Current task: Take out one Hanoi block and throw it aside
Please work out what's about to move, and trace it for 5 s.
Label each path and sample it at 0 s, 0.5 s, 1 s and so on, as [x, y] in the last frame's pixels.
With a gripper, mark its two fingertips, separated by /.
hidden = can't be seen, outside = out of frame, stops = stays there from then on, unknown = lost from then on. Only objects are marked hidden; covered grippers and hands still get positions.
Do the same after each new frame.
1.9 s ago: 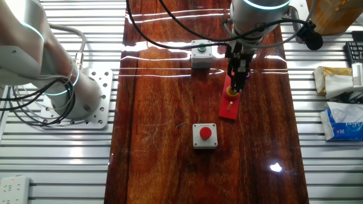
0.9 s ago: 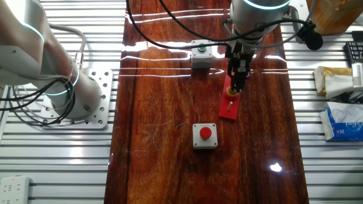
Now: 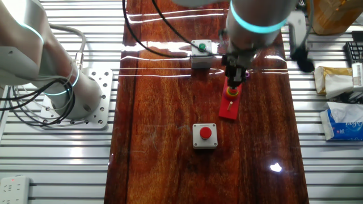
gripper: [231, 65]/[230, 85] [230, 74]/[229, 76] [227, 77]/[227, 77] [225, 82]/[225, 82] [225, 85]/[226, 90] [234, 81]/[238, 95] [234, 80]/[235, 96] [235, 80]/[236, 96] [241, 80]/[242, 92] [240, 83]/[241, 93] [240, 83]/[240, 94]

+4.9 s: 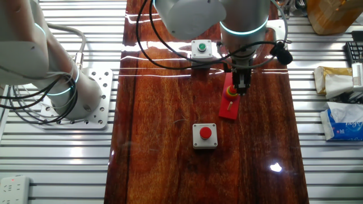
gripper: [241, 83]/[241, 93] [240, 85]/[240, 94] [240, 90]/[240, 90] [240, 89]/[240, 90] [238, 84]/[238, 96] [236, 82]/[236, 98] [236, 85]/[236, 96] [237, 87]/[237, 92] [237, 82]/[237, 87] [221, 83]/[221, 89] [210, 83]/[210, 89]

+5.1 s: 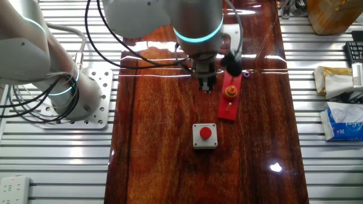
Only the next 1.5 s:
gripper: [210, 83]/[210, 89] [210, 78]/[209, 92] [210, 71]/[209, 97] [209, 74]/[210, 96]

